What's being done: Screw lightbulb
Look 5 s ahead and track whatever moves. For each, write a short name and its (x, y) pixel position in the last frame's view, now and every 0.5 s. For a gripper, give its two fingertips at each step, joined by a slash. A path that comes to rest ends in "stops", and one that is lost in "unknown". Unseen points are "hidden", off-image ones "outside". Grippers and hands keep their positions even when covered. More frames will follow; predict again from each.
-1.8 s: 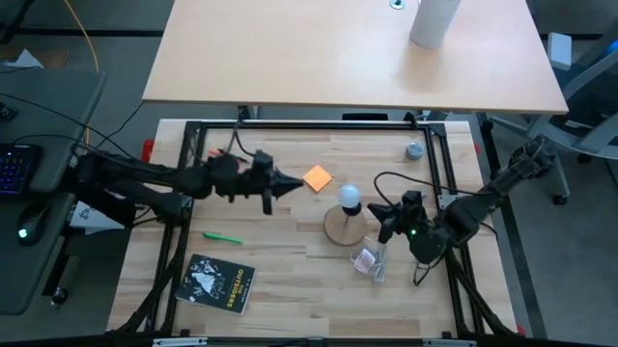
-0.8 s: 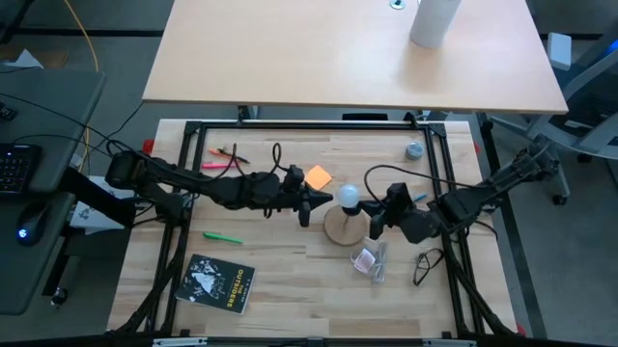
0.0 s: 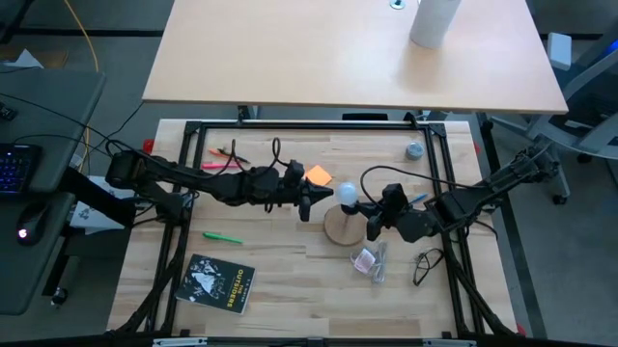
robot's left gripper: (333, 191)/(333, 191) (334, 192)/(334, 192) (335, 191)/(335, 191) (347, 189)/(347, 189) (348, 190)/(348, 190) (348, 189)/(348, 189) (347, 186)/(347, 186) (341, 183)/(341, 183) (334, 201)/(334, 201) (337, 199)/(337, 199) (338, 198)/(338, 198)
robot's right gripper: (355, 205)/(355, 205) (356, 205)/(356, 205) (356, 207)/(356, 207) (356, 208)/(356, 208) (356, 208)/(356, 208) (357, 209)/(357, 209) (364, 205)/(364, 205) (370, 201)/(370, 201) stops

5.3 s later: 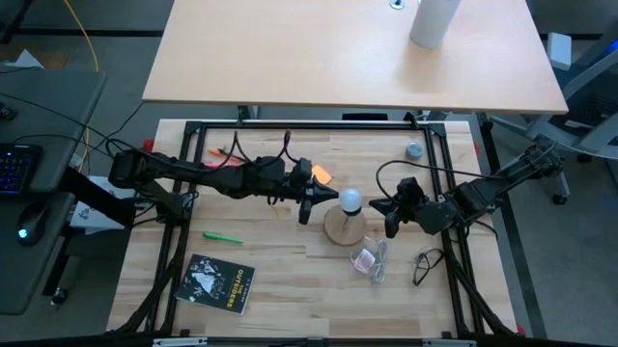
robot's left gripper: (338, 194)/(338, 194) (325, 199)/(325, 199) (337, 204)/(337, 204) (335, 210)/(335, 210) (337, 211)/(337, 211) (341, 206)/(341, 206) (343, 199)/(343, 199) (343, 197)/(343, 197) (342, 195)/(342, 195) (342, 195)/(342, 195) (335, 182)/(335, 182)
robot's right gripper: (370, 202)/(370, 202) (367, 200)/(367, 200) (366, 193)/(366, 193) (362, 190)/(362, 190) (360, 187)/(360, 187) (359, 186)/(359, 186) (359, 185)/(359, 185) (357, 186)/(357, 186) (356, 186)/(356, 186) (357, 187)/(357, 187) (369, 181)/(369, 181)

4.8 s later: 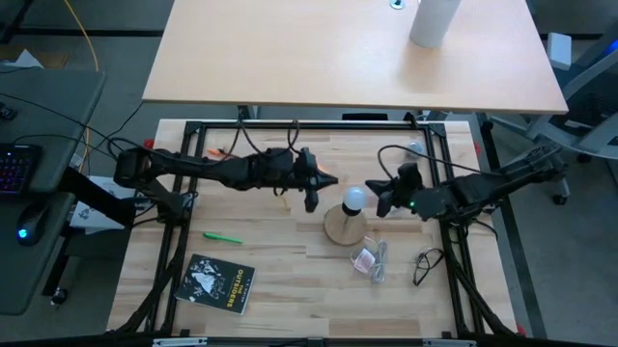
coiled power cord with tag: (369, 261) (369, 261) (369, 261) (369, 261) (369, 261) (369, 261) (369, 261) (369, 265) (358, 270) (350, 275) (350, 275)
robot's left gripper: (338, 181)/(338, 181) (331, 219)/(331, 219) (351, 217)/(351, 217) (357, 219)/(357, 219) (357, 206)/(357, 206) (356, 206)/(356, 206) (353, 204)/(353, 204) (352, 203)/(352, 203) (350, 202)/(350, 202) (348, 190)/(348, 190) (332, 183)/(332, 183)
robot's right gripper: (366, 182)/(366, 182) (367, 184)/(367, 184) (360, 173)/(360, 173) (352, 177)/(352, 177) (352, 180)/(352, 180) (353, 187)/(353, 187) (355, 192)/(355, 192) (356, 196)/(356, 196) (359, 201)/(359, 201) (362, 214)/(362, 214) (370, 207)/(370, 207)

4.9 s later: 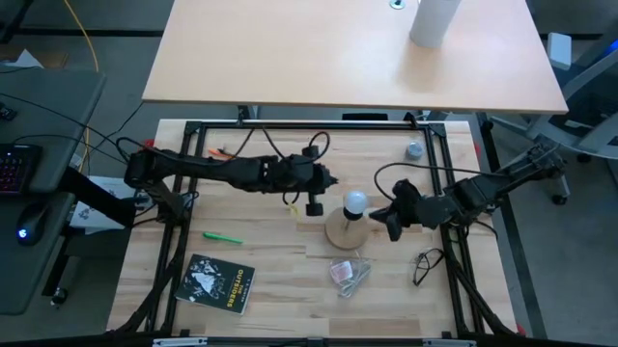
robot's left gripper: (338, 180)/(338, 180) (340, 225)/(340, 225) (349, 219)/(349, 219) (351, 211)/(351, 211) (348, 196)/(348, 196) (334, 161)/(334, 161) (345, 216)/(345, 216) (361, 225)/(361, 225) (360, 214)/(360, 214) (350, 182)/(350, 182) (337, 165)/(337, 165)
robot's right gripper: (369, 216)/(369, 216) (362, 187)/(362, 187) (354, 184)/(354, 184) (353, 192)/(353, 192) (360, 201)/(360, 201) (365, 204)/(365, 204) (362, 184)/(362, 184) (354, 185)/(354, 185) (356, 196)/(356, 196) (370, 207)/(370, 207) (372, 191)/(372, 191)

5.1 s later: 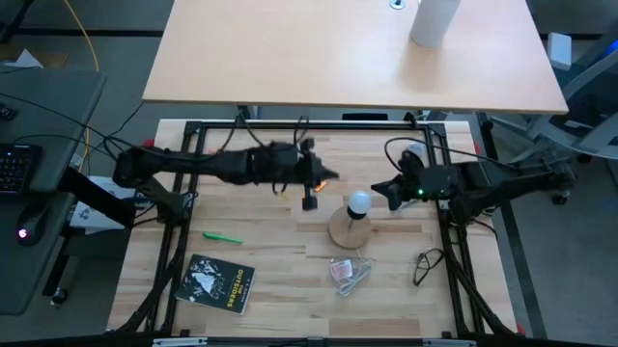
robot's left gripper: (338, 176)/(338, 176) (358, 228)/(358, 228) (362, 215)/(362, 215) (345, 190)/(345, 190) (332, 163)/(332, 163) (351, 215)/(351, 215) (361, 228)/(361, 228) (357, 207)/(357, 207) (344, 186)/(344, 186) (331, 162)/(331, 162) (350, 218)/(350, 218)
robot's right gripper: (371, 187)/(371, 187) (360, 179)/(360, 179) (354, 188)/(354, 188) (366, 203)/(366, 203) (370, 199)/(370, 199) (367, 178)/(367, 178) (355, 180)/(355, 180) (357, 192)/(357, 192) (368, 201)/(368, 201) (376, 188)/(376, 188) (368, 174)/(368, 174)

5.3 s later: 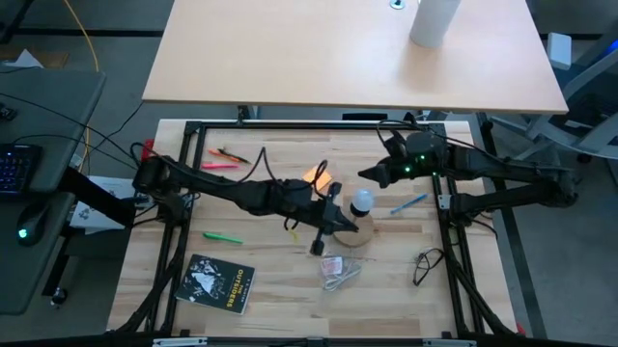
coiled power cord with tag: (339, 271) (339, 271) (327, 239) (315, 207) stops
robot's left gripper: (357, 230)/(357, 230) (369, 223)/(369, 223) (361, 208)/(361, 208) (347, 187)/(347, 187) (323, 163)/(323, 163) (346, 168)/(346, 168) (338, 150)/(338, 150) (256, 125)/(256, 125) (217, 121)/(217, 121) (239, 126)/(239, 126) (334, 162)/(334, 162)
robot's right gripper: (358, 174)/(358, 174) (354, 179)/(354, 179) (360, 190)/(360, 190) (372, 193)/(372, 193) (382, 191)/(382, 191) (364, 224)/(364, 224) (369, 214)/(369, 214) (432, 143)/(432, 143) (458, 119)/(458, 119) (447, 130)/(447, 130) (374, 223)/(374, 223)

